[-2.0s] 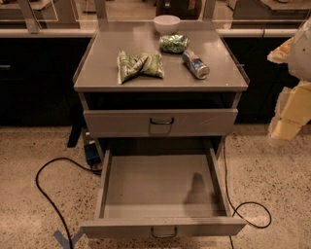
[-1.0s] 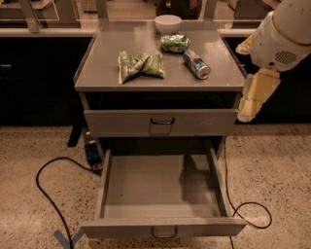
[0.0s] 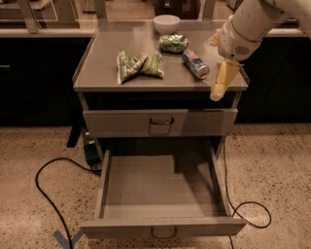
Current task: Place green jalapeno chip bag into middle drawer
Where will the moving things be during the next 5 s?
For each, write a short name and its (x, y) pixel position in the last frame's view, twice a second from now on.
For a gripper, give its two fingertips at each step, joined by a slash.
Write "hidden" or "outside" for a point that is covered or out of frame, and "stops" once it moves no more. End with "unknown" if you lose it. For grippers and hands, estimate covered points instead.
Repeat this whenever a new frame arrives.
robot gripper with yellow fingers: (215, 99)/(207, 43) (214, 98)/(207, 42) (204, 92)/(197, 38) (190, 84)/(182, 34) (176, 79)/(167, 30) (165, 80)/(153, 33) (155, 82)/(142, 37) (147, 84)/(130, 41) (145, 87)/(130, 45) (143, 87)/(130, 53) (140, 87)/(130, 62)

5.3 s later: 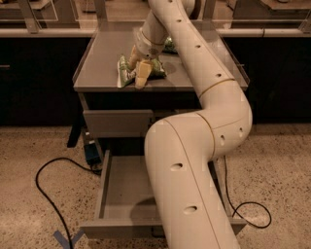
green jalapeno chip bag: (140, 71) (141, 72) (142, 73) (138, 65) (134, 57) (125, 61) (115, 93) (116, 107) (118, 120) (123, 133) (135, 144)
robot gripper with yellow fingers: (139, 88)/(130, 67) (138, 87)/(131, 70) (137, 86)/(132, 73) (131, 69)/(128, 58) (126, 51)/(123, 43) (116, 54)/(114, 46) (104, 88)/(103, 78) (107, 101)/(105, 92) (109, 114)/(107, 106) (115, 126)/(113, 118) (128, 138)/(127, 129)

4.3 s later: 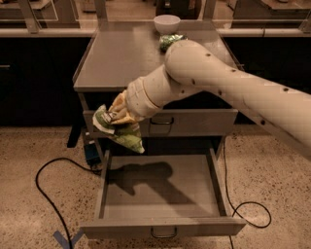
green jalapeno chip bag: (119, 129) (131, 140) (143, 152) (153, 162) (158, 169) (164, 176) (166, 183) (166, 189) (170, 196) (172, 195) (173, 189)
robot gripper with yellow fingers: (110, 123)/(108, 115) (124, 134)/(122, 126) (137, 145)/(136, 136) (148, 155)/(148, 146) (155, 164)/(155, 155) (162, 172)/(161, 163) (163, 178)/(163, 169) (163, 183)/(163, 176) (165, 193)/(166, 185) (167, 190)/(168, 183) (168, 184)/(169, 178)

